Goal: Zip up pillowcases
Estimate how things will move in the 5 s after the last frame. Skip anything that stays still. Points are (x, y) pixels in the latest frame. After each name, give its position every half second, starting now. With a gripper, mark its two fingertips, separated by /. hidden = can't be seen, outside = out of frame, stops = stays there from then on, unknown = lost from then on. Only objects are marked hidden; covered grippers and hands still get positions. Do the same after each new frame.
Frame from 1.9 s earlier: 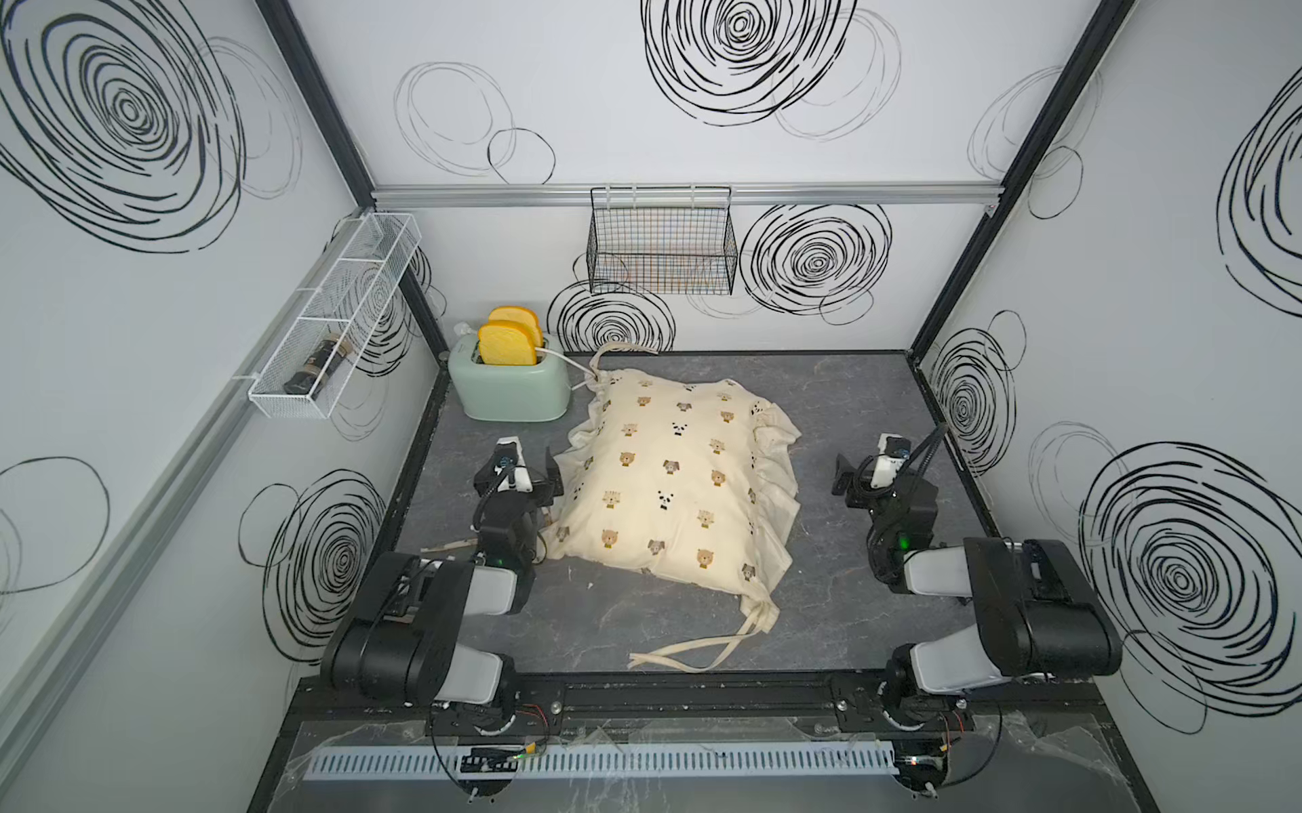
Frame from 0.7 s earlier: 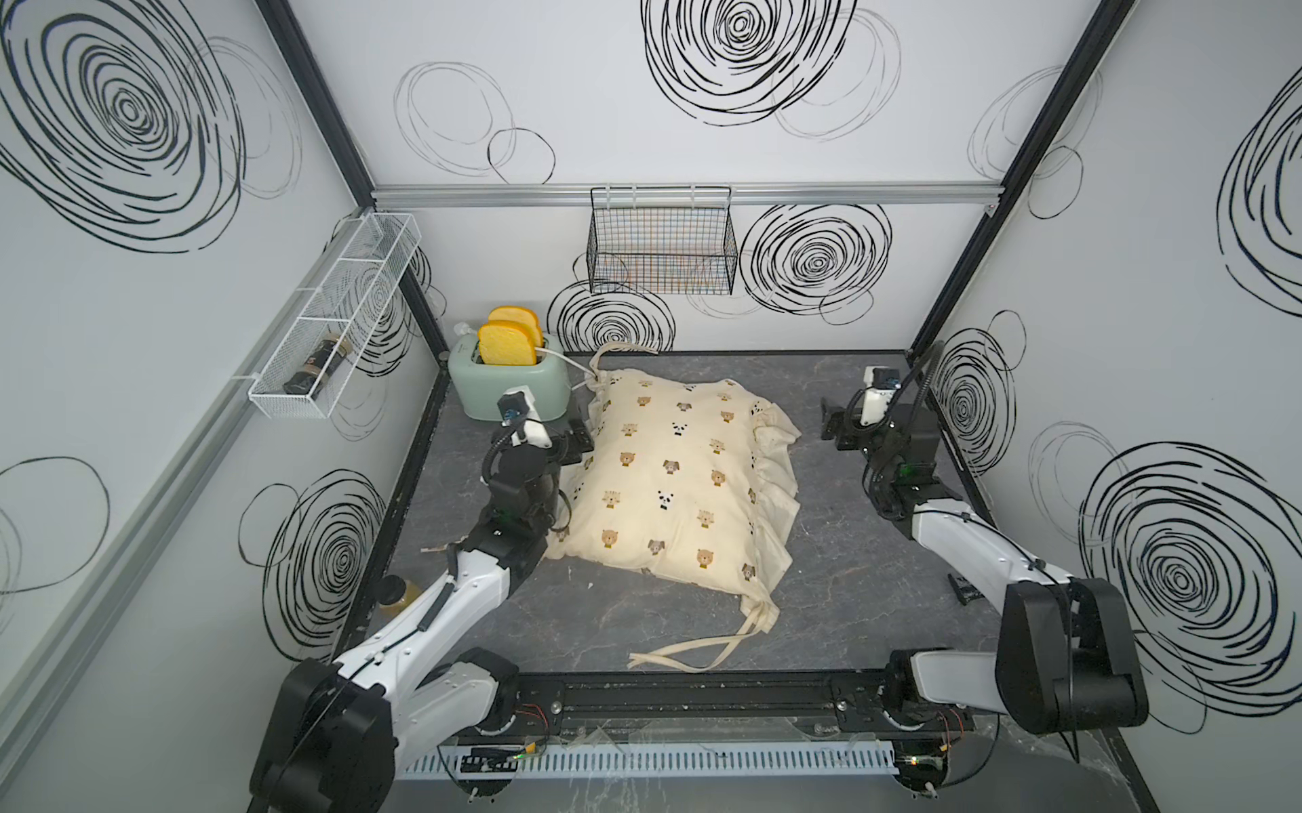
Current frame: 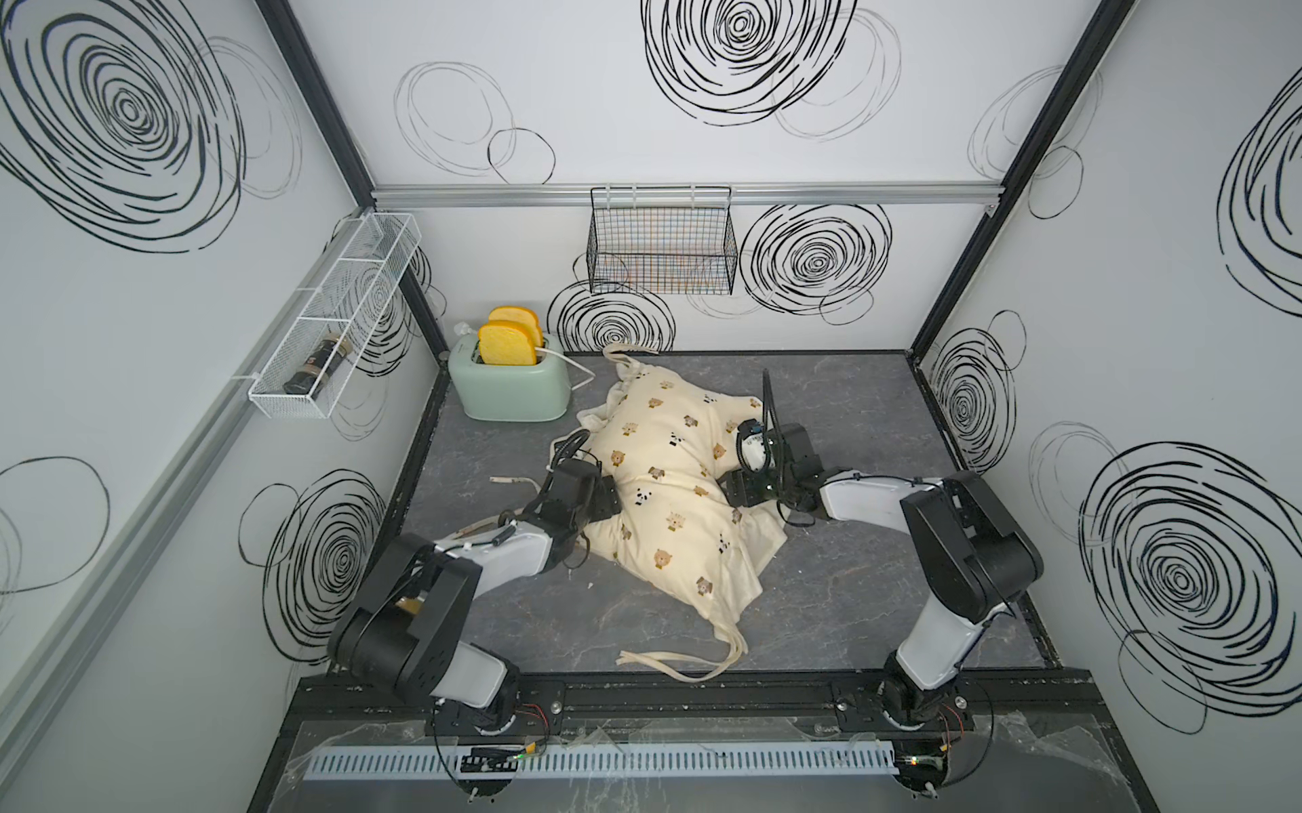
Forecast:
cream animal-print pillow in a ruffled pillowcase: (673, 484) (710, 478) (726, 478) (712, 475) (710, 477) (713, 476) (706, 469) stops
robot's left gripper: (577, 494)/(615, 485) (600, 425)/(640, 419) (611, 496)/(654, 495) (615, 447)/(654, 439) (599, 420)/(642, 415) (609, 485)/(650, 481) (621, 426)/(660, 417) (601, 483)/(643, 476) (640, 615)/(667, 589) (685, 614)/(692, 575) (684, 596)/(681, 555)
robot's right gripper: (715, 486)/(741, 477) (772, 448)/(808, 443) (803, 425)/(836, 434) (745, 495)/(772, 494) (783, 476)/(821, 478) (794, 456)/(817, 465) (736, 523)/(759, 524) (763, 491)/(788, 498) (760, 499)/(790, 502) (766, 534)/(795, 535) (758, 556)/(785, 555)

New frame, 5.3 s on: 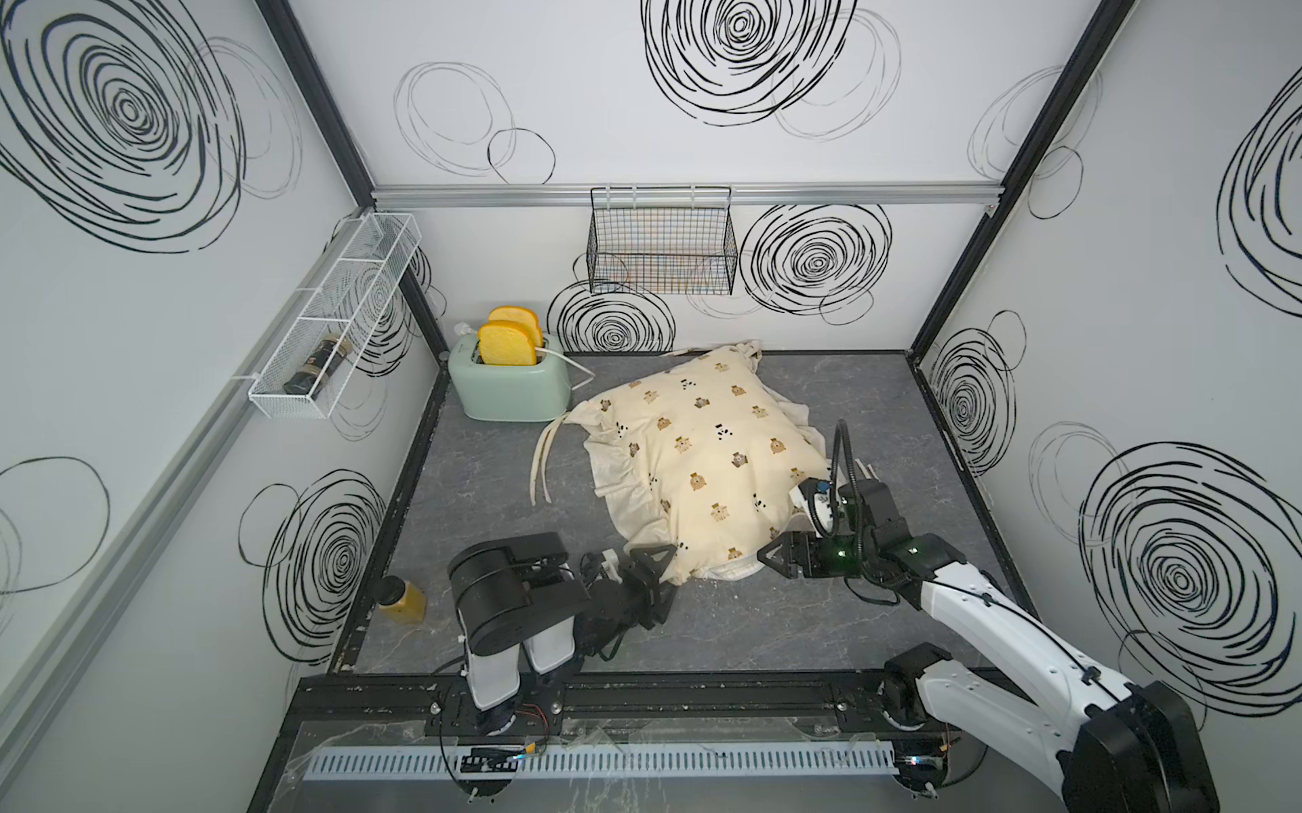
robot's left gripper: (677, 582)/(676, 549) (686, 570)/(686, 568) (704, 565)/(704, 563) (707, 566)/(707, 565) (709, 566)/(710, 564) (718, 561)/(718, 559) (719, 563)/(719, 561) (716, 565)/(717, 563) (707, 569)/(707, 567) (689, 572)/(689, 570) (667, 574)/(668, 572)
robot's right gripper: (758, 556)/(785, 556) (751, 577)/(776, 577) (740, 587)/(745, 588) (734, 581)/(739, 582) (732, 574)/(740, 576) (731, 575)/(739, 576) (733, 570)/(736, 570) (741, 570)/(742, 570) (751, 573)/(752, 573) (759, 572)/(760, 572) (766, 574)/(767, 575)

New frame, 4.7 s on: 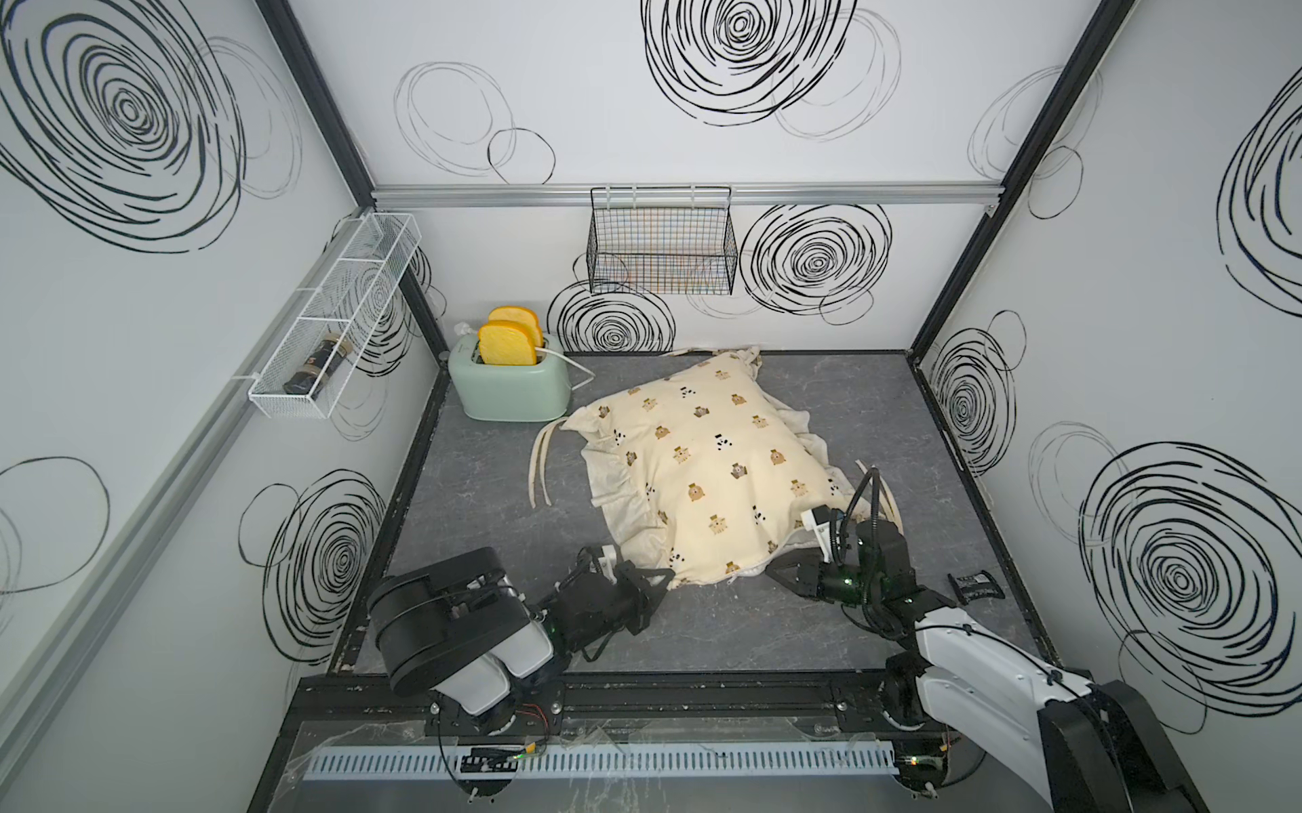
robot's right gripper: (766, 570)/(766, 571) (753, 583)/(759, 584) (739, 588)/(745, 590) (726, 575)/(734, 577) (718, 573)/(728, 576) (717, 574)/(722, 575) (721, 575)/(722, 575) (717, 571)/(726, 573) (715, 573)/(723, 575) (721, 570)/(723, 571) (729, 570)/(729, 570)

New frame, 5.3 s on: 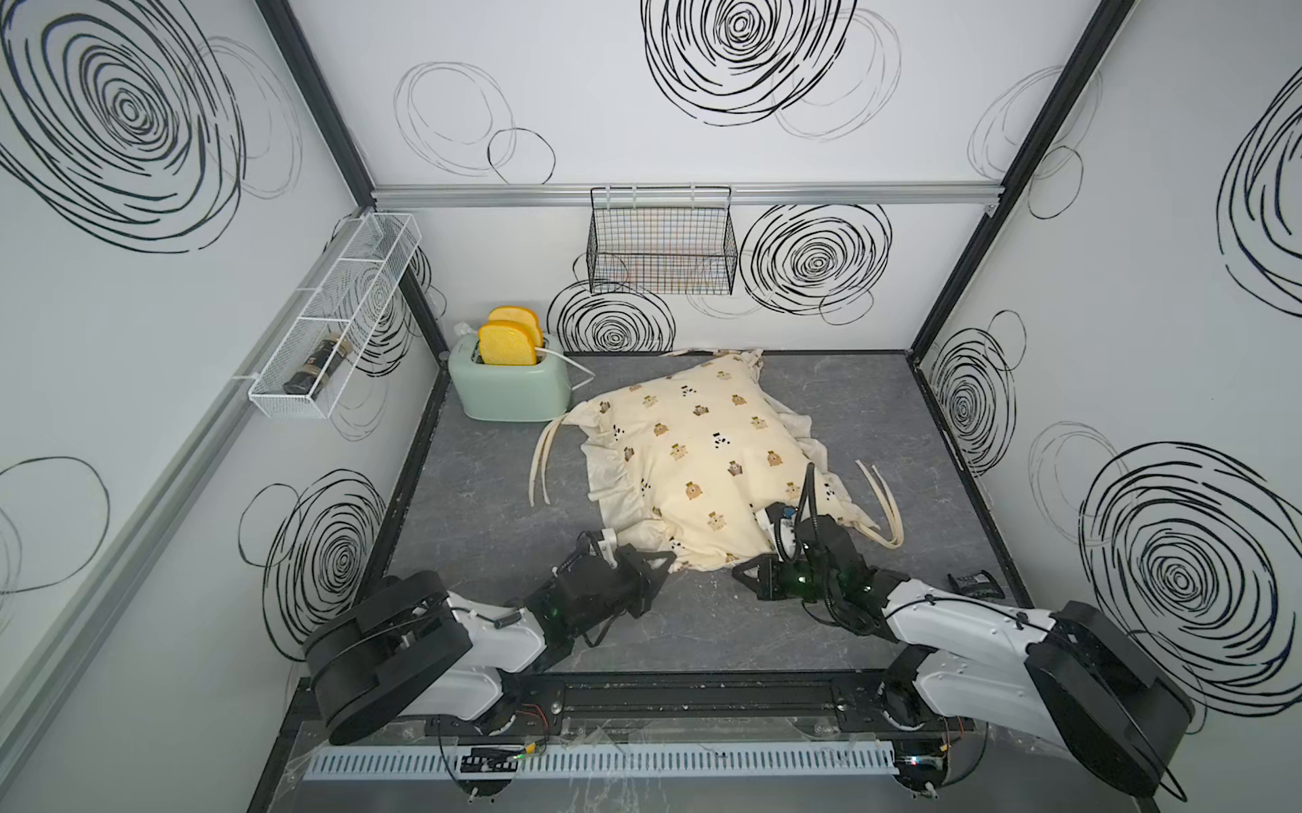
robot's left gripper: (674, 557)/(674, 555) (673, 556)/(673, 554) (694, 554)/(694, 552) (700, 538)/(700, 536) (695, 537)/(696, 535) (693, 536)/(694, 534) (693, 533)/(694, 532) stops
robot's right gripper: (734, 573)/(734, 573) (739, 578)/(740, 578) (734, 560)/(753, 559) (755, 581)/(771, 579) (751, 570)/(761, 571) (741, 570)/(754, 572) (743, 555)/(754, 555) (745, 570)/(753, 572) (731, 553)/(740, 554) stops

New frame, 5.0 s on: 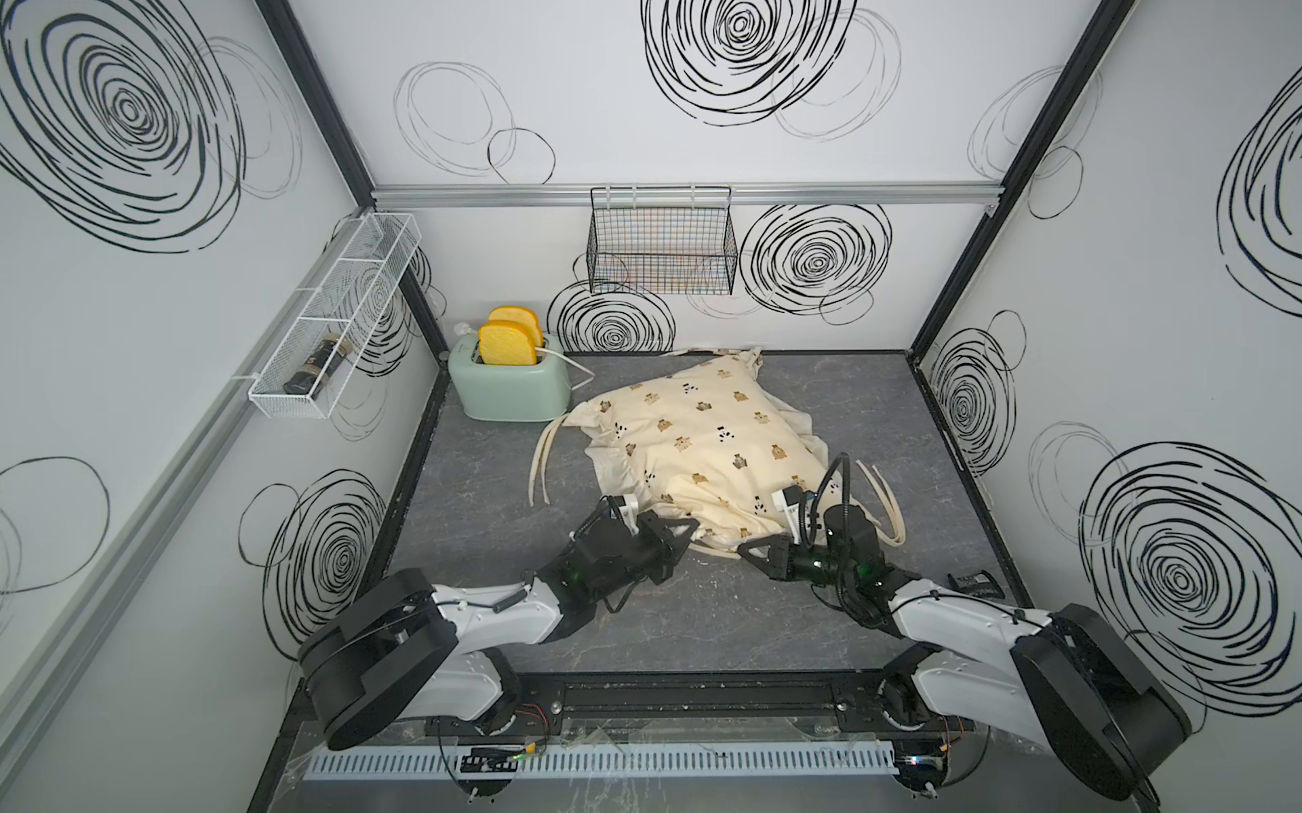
cream animal-print pillow in a ruffled pillowcase: (706, 451) (704, 453) (698, 454) (692, 456) (687, 458) stops
robot's left gripper: (697, 524)/(698, 522) (683, 534)/(684, 532) (662, 533)/(663, 531) (629, 531)/(629, 530) (607, 531)/(607, 529) (604, 536)/(605, 534) (563, 525)/(591, 492) (491, 472)/(538, 446) (465, 462)/(513, 440) (478, 433)/(529, 421) (488, 448)/(539, 439)
robot's right gripper: (739, 549)/(740, 549) (746, 563)/(747, 563) (753, 563)/(754, 563) (778, 550)/(779, 551) (800, 539)/(801, 539) (800, 539)/(802, 540) (791, 501)/(827, 512) (840, 458)/(887, 473) (857, 456)/(907, 471) stops

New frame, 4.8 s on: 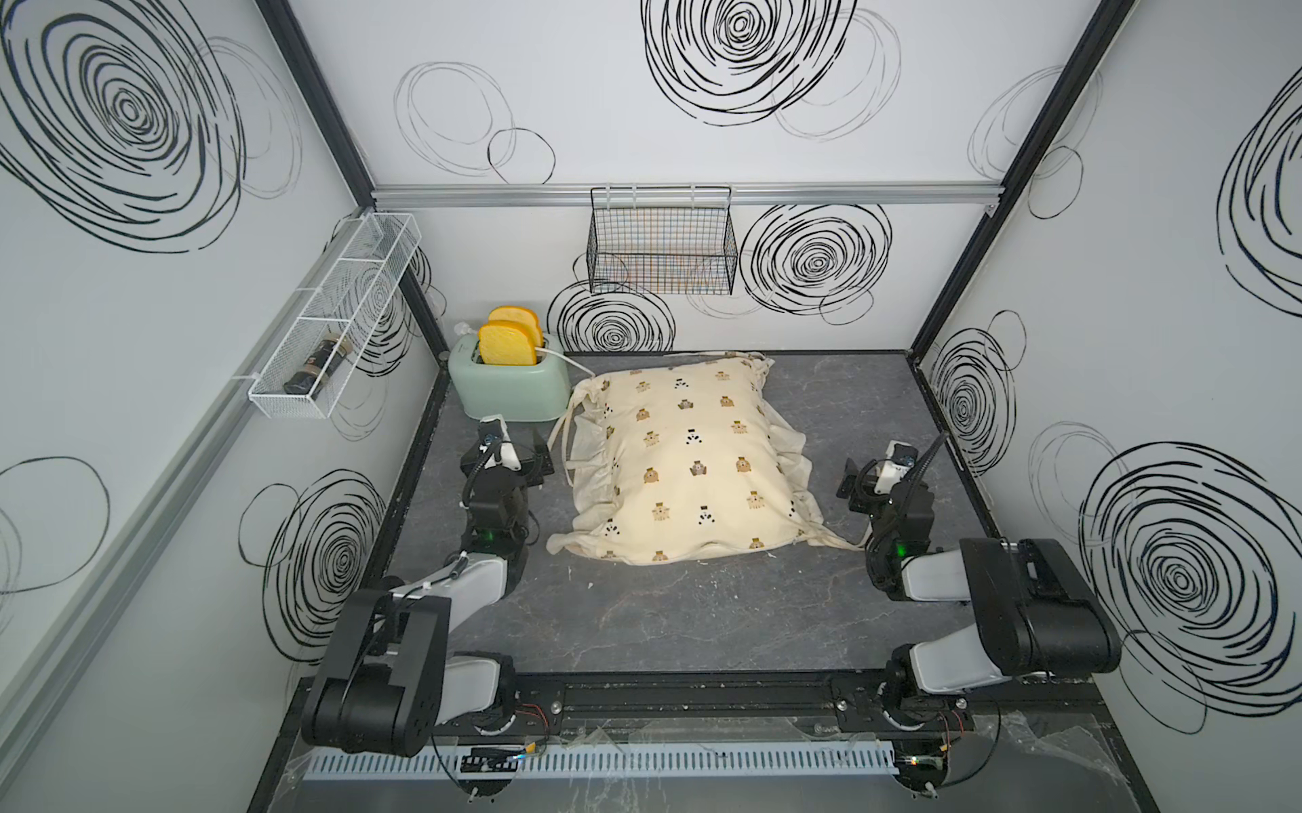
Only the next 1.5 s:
robot's left gripper: (484, 438)/(536, 429) (493, 458)/(543, 449) stops

